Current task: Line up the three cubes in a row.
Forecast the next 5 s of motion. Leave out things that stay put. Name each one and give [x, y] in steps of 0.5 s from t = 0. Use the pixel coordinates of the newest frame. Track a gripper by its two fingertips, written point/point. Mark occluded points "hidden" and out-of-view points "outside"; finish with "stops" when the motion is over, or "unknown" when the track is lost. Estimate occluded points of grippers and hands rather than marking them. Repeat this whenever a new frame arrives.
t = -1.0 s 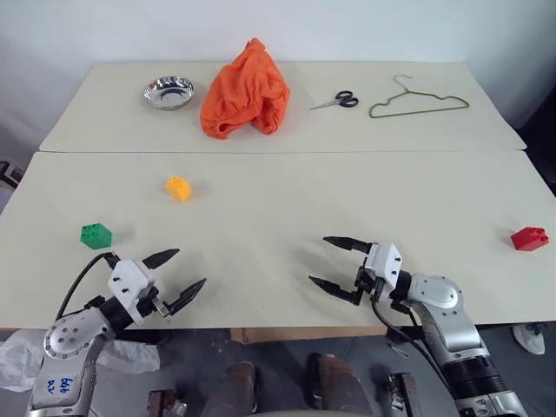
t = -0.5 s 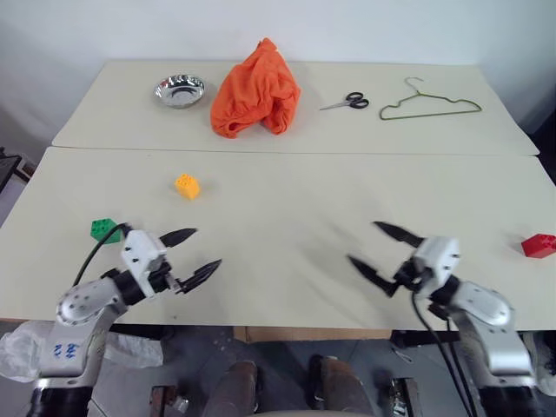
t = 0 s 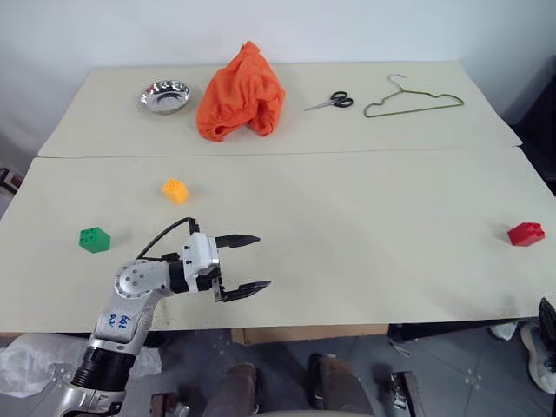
red toy block: [526, 235] [529, 236] [524, 233] [381, 224] [305, 243] [295, 250] [297, 250] [298, 250] [297, 250] [301, 249] [292, 249]
green toy block: [95, 240] [98, 240] [95, 242] [86, 247] [90, 244] [89, 244] [95, 241] [97, 239] [95, 240] [148, 219] [242, 252]
left gripper: [261, 239]/[271, 281] [261, 240]/[274, 281] [258, 243]/[272, 284] [240, 253]/[257, 291] [201, 266]/[223, 300] [186, 262]/[213, 291] [41, 316]/[88, 306] [40, 267]/[85, 251] [70, 238]/[111, 230] [136, 207]/[162, 216] [248, 242]/[249, 263]
right gripper: [544, 297]/[540, 318] [553, 219]/[537, 223] [535, 225]/[508, 230] [383, 218]/[368, 233] [304, 234]/[298, 256] [289, 235]/[291, 267] [315, 234]/[319, 283] [315, 247]/[322, 295] [313, 239]/[314, 288] [334, 230]/[327, 277] [351, 228]/[339, 274]

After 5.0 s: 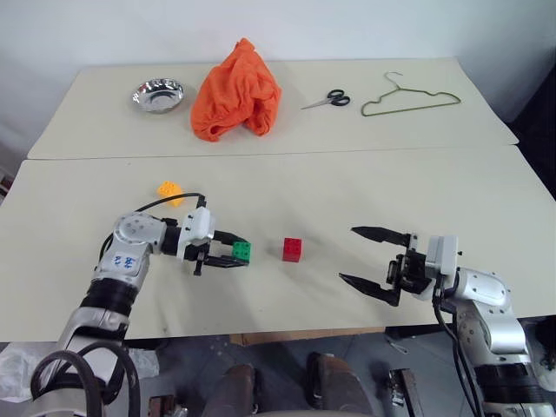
yellow toy block: [170, 193] [180, 189] [177, 192] [175, 193] [171, 193] [174, 194] [188, 242] [207, 246] [201, 255] [197, 250] [194, 251]
left gripper: [248, 242]/[249, 263] [260, 236]/[259, 260] [128, 252]/[155, 260] [56, 266]/[98, 260] [142, 178]/[177, 181] [164, 189]/[182, 194] [183, 229]/[191, 251] [206, 234]/[209, 255] [202, 244]/[203, 264] [197, 237]/[198, 264] [193, 235]/[194, 273]
right gripper: [351, 228]/[339, 274] [356, 233]/[342, 277] [343, 222]/[330, 267] [336, 211]/[323, 258] [339, 208]/[324, 253] [340, 210]/[323, 256] [346, 217]/[330, 263] [350, 222]/[334, 268] stops

